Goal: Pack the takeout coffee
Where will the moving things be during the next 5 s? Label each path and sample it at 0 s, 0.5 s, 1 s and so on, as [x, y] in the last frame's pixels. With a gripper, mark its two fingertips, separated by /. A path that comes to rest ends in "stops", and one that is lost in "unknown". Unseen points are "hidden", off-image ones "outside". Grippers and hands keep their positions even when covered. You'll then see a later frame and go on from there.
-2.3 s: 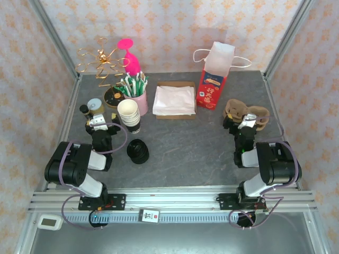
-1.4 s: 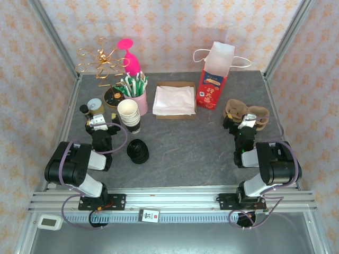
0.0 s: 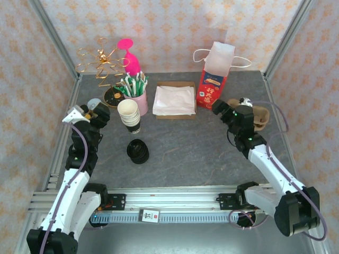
black and white paper cup: [129, 113] [129, 113] [129, 113] [130, 112] [131, 111] [128, 102] [126, 92] [148, 100] [163, 117] [165, 124] [164, 124]
robot's left gripper: [88, 114]/[100, 104] [108, 112]/[121, 105] [111, 110]/[121, 107] [116, 107]/[122, 106] [118, 106]/[119, 106] [118, 103]/[118, 103] [113, 90]/[113, 90] [135, 92]/[135, 92] [153, 116]/[153, 116] stops
robot's right gripper: [217, 103]/[231, 112] [179, 118]/[196, 122] [176, 120]/[193, 124] [175, 121]/[192, 124] [176, 120]/[193, 124] [177, 118]/[194, 121] [179, 112]/[198, 116] [187, 106]/[205, 111] [192, 113]/[210, 119] stops

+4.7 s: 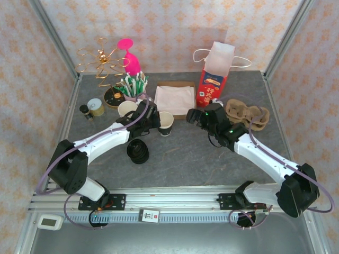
black cup lid: [137, 148] [137, 148] [137, 148] [137, 148] [137, 148] [137, 148] [137, 148] [137, 148] [137, 148] [142, 139] [146, 130]
robot's left gripper: [155, 118]/[155, 118] [154, 119]/[156, 119] [149, 113]/[156, 112] [139, 127]/[149, 127] [139, 144]/[150, 144] [140, 147]/[148, 147] [140, 146]/[146, 147] [141, 146]/[146, 146] [141, 147]/[145, 147] [141, 145]/[143, 145] [141, 136]/[143, 135]
robot's right gripper: [191, 114]/[208, 120] [191, 114]/[208, 120] [188, 114]/[205, 119] [174, 124]/[190, 127] [169, 131]/[184, 134] stops

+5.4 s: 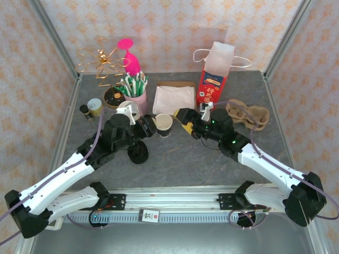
black cup lid: [150, 123] [163, 112] [167, 110] [169, 109] [169, 109] [169, 109] [169, 102] [168, 108] [161, 117] [162, 119] [162, 121]
robot's left gripper: [153, 122]/[155, 121] [165, 108]/[166, 107] [169, 105]/[169, 104] [171, 104]/[172, 103] [171, 103]/[172, 102] [170, 104]/[171, 101] [156, 106]/[159, 102] [134, 112]/[140, 109] [124, 119]/[130, 116] [122, 121]/[129, 118] [122, 121]/[129, 118]
robot's right gripper: [175, 114]/[183, 124] [172, 111]/[174, 126] [172, 105]/[171, 121] [172, 102]/[170, 116] [172, 102]/[170, 113] [171, 103]/[170, 114] [171, 97]/[174, 106] [165, 106]/[176, 110] [158, 116]/[170, 114] [157, 121]/[168, 117] [158, 122]/[170, 118]

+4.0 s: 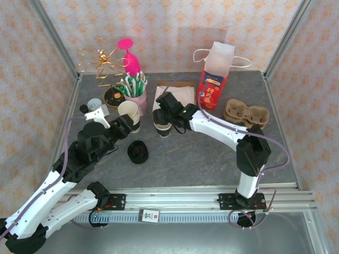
black and white paper cup: [163, 125] [163, 126] [163, 126] [164, 127] [164, 127] [164, 128] [164, 128] [162, 128] [158, 129] [154, 130] [152, 131]
black cup lid: [161, 117] [162, 119] [162, 121] [163, 123] [163, 124] [163, 124] [163, 124] [161, 125] [157, 125] [153, 126] [151, 127]
robot's left gripper: [124, 119]/[130, 116] [122, 121]/[129, 117] [122, 121]/[129, 118] [122, 122]/[129, 118] [121, 122]/[129, 119] [121, 122]/[129, 119] [121, 122]/[129, 119] [121, 122]/[129, 119] [121, 122]/[129, 119] [115, 124]/[123, 120] [114, 124]/[122, 120]
robot's right gripper: [158, 116]/[170, 114] [157, 121]/[168, 117] [158, 122]/[170, 118] [157, 123]/[170, 119] [157, 124]/[172, 120] [157, 124]/[173, 120] [158, 124]/[172, 121] [157, 125]/[172, 122] [157, 125]/[171, 122] [146, 128]/[160, 124] [142, 129]/[159, 124]

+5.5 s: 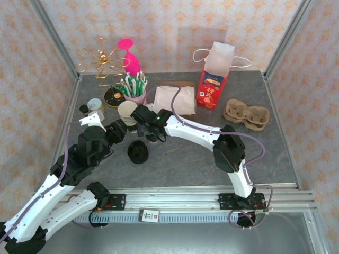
robot's left gripper: [115, 124]/[123, 120] [115, 124]/[123, 120] [115, 124]/[123, 120] [114, 122]/[122, 118] [121, 114]/[131, 111] [138, 109]/[147, 108] [143, 105]/[153, 104] [148, 104]/[158, 104] [153, 105]/[163, 105] stops
robot's right gripper: [143, 129]/[159, 125] [142, 129]/[160, 124] [144, 129]/[159, 125] [142, 129]/[160, 123] [156, 105]/[178, 104] [195, 85]/[216, 91] [224, 75]/[241, 84] [247, 92]/[261, 102] [243, 109]/[256, 118] [244, 108]/[254, 113] [243, 110]/[250, 114]

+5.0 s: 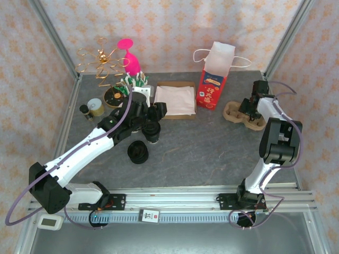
brown pulp cup carrier: [246, 115] [246, 115] [245, 115] [246, 116] [244, 122] [243, 132] [244, 132] [245, 132] [245, 130] [239, 128] [234, 127]
brown pulp cup carrier: [245, 116] [245, 116] [245, 116] [245, 118] [244, 125] [243, 134] stops
robot's left gripper: [155, 105]/[164, 105] [155, 105]/[165, 105] [155, 105]/[165, 105] [155, 105]/[165, 105] [157, 106]/[166, 106] [184, 123]/[193, 123] [191, 124]/[199, 124] [191, 124]/[199, 124] [191, 124]/[199, 124] [190, 123]/[199, 124] [189, 122]/[197, 123]
robot's right gripper: [243, 110]/[250, 114] [242, 110]/[252, 114] [242, 113]/[249, 116] [244, 112]/[251, 116] [242, 120]/[250, 124] [240, 129]/[248, 133] [241, 130]/[249, 134] [243, 129]/[250, 133] [245, 127]/[252, 131] [238, 125]/[245, 128] [231, 124]/[239, 128]

